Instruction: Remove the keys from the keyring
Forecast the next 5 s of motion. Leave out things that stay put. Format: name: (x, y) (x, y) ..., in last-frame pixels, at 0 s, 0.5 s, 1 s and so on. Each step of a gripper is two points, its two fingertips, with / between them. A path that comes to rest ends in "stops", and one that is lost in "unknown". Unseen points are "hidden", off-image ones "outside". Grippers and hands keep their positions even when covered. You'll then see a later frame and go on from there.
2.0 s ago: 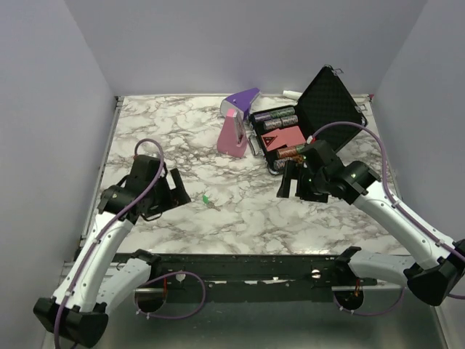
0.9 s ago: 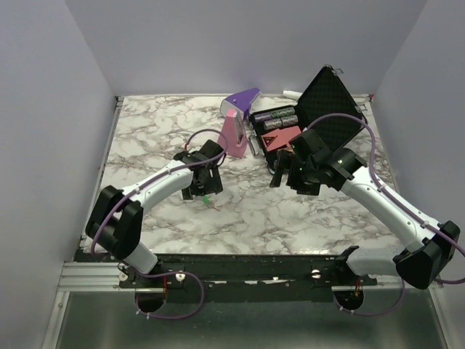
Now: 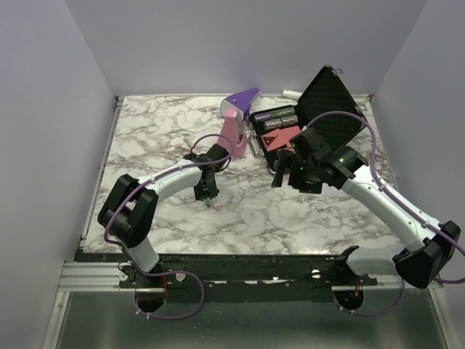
keyring with green tag and metal key: (209, 202) (209, 202) hidden hidden (214, 156) (213, 158) (216, 147) (219, 140) (223, 130) (223, 122) (222, 120)
robot's left gripper: (203, 199)/(209, 198) (204, 201)/(205, 201) (206, 200)/(206, 200) (212, 185)/(212, 185) (213, 159)/(213, 159) (211, 155)/(211, 155) (215, 146)/(215, 146) (216, 134)/(216, 134) (220, 125)/(220, 125) (219, 116)/(219, 116) (219, 114)/(219, 114)
robot's right gripper: (274, 185)/(300, 190) (274, 184)/(300, 190) (273, 184)/(299, 189) (259, 168)/(279, 174) (254, 146)/(261, 149) (255, 136)/(254, 129) (243, 139)/(241, 129) (231, 143)/(228, 131) (227, 139)/(223, 128) (228, 136)/(224, 129) (225, 133)/(221, 126)

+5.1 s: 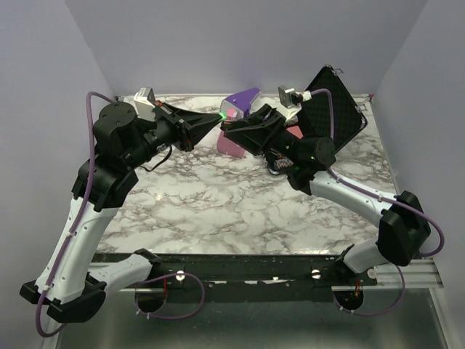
keyring with green tag and metal key: (222, 120) (220, 119) (217, 119) (213, 124) (209, 135) (216, 162) (238, 193) stops
robot's left gripper: (219, 115)/(219, 115) (215, 114)/(215, 114) (213, 114)/(213, 114) (212, 115)/(212, 115) (204, 136)/(201, 120) (191, 157)/(198, 147) (209, 167)/(215, 173) (227, 177)/(228, 188) (229, 174)/(231, 182) (235, 176)/(237, 182) (237, 174)/(238, 178)
robot's right gripper: (226, 133)/(221, 126) (225, 131)/(220, 125) (223, 128)/(220, 123) (220, 125)/(220, 125) (213, 132)/(213, 132) (219, 161)/(219, 161) (242, 187)/(242, 187) stops

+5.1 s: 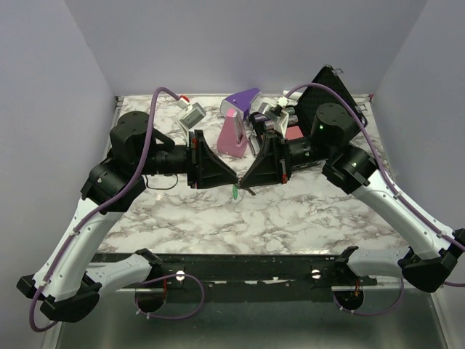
keyring with green tag and metal key: (239, 190) (237, 188) (236, 187) (238, 178) (239, 170) (239, 170) (239, 170) (238, 172) stops
robot's left gripper: (237, 175)/(238, 179) (236, 178)/(237, 180) (236, 176)/(236, 176) (235, 161)/(235, 161) (237, 157)/(237, 157) (237, 155)/(237, 155) (238, 155)/(238, 155) (237, 157)/(237, 157) (238, 159)/(238, 159) (240, 162)/(240, 162) (241, 163)/(241, 163)
robot's right gripper: (240, 184)/(240, 184) (240, 183)/(240, 183) (239, 180)/(238, 178) (241, 159)/(240, 154) (237, 154)/(236, 152) (237, 158)/(236, 156) (238, 160)/(237, 158) (238, 163)/(237, 161) (238, 163)/(238, 162) (239, 165)/(239, 164) (239, 166)/(239, 166)

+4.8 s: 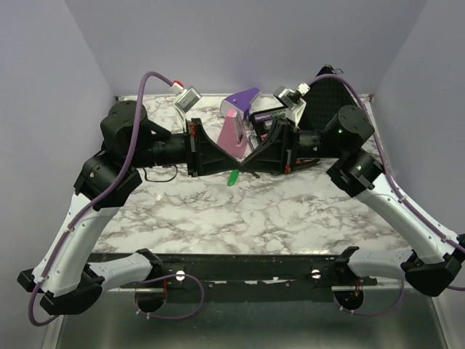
keyring with green tag and metal key: (238, 175) (237, 175) (245, 184) (254, 188) (253, 182) (250, 173) (249, 175) (249, 176) (248, 172) stops
robot's left gripper: (241, 163)/(241, 163) (239, 155)/(246, 163) (227, 147)/(237, 160) (222, 156)/(230, 166) (214, 147)/(218, 155) (228, 148)/(230, 154) (237, 151)/(239, 155) (243, 153)/(246, 156) (242, 153)/(246, 157) (237, 154)/(239, 156) (239, 152)/(241, 155)
robot's right gripper: (239, 166)/(239, 165) (239, 167)/(239, 167) (239, 174)/(239, 174) (252, 178)/(252, 178) (255, 172)/(255, 172) (249, 165)/(249, 165) (247, 166)/(247, 166) (247, 165)/(247, 165) (244, 164)/(244, 164) stops

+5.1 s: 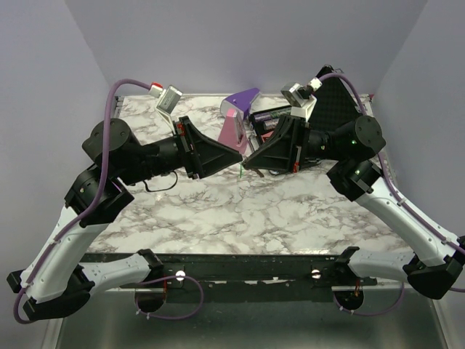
keyring with green tag and metal key: (248, 170) (246, 169) (246, 173) (246, 180) (246, 185) (245, 190) (243, 185) (242, 176) (242, 175) (243, 174) (235, 176)
robot's left gripper: (239, 152)/(242, 155) (241, 154)/(241, 154) (241, 160)/(241, 160) (243, 168)/(243, 168) (244, 173)/(244, 173) (244, 178)/(244, 178) (229, 163)/(236, 169) (222, 159)/(229, 170) (234, 156)/(239, 165) (239, 161)/(242, 166) (239, 164)/(239, 164)
robot's right gripper: (244, 162)/(244, 162) (244, 162)/(244, 162) (243, 166)/(243, 166) (243, 174)/(243, 174) (244, 178)/(244, 178) (243, 182)/(243, 182) (241, 173)/(241, 173) (241, 166)/(241, 166) stops

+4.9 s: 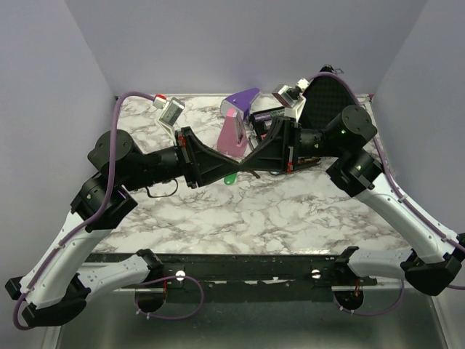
keyring with green tag and metal key: (235, 176) (233, 176) (231, 181) (230, 185) (230, 188) (231, 191) (233, 194) (237, 193) (242, 186) (247, 177) (246, 172)
robot's left gripper: (239, 163)/(240, 164) (237, 165)/(237, 165) (236, 174)/(236, 174) (236, 179)/(236, 179) (236, 183)/(236, 183) (235, 186)/(235, 186) (236, 190)/(236, 190) (228, 179)/(239, 195) (216, 166)/(225, 184) (239, 154)/(243, 162) (241, 152)/(242, 155)
robot's right gripper: (240, 164)/(240, 164) (239, 165)/(239, 165) (238, 171)/(238, 171) (239, 177)/(239, 177) (240, 181)/(240, 181) (240, 185)/(240, 185) (242, 189)/(242, 189) (243, 191)/(243, 191) (245, 179)/(245, 179) (244, 169)/(244, 169) (243, 166)/(243, 166)

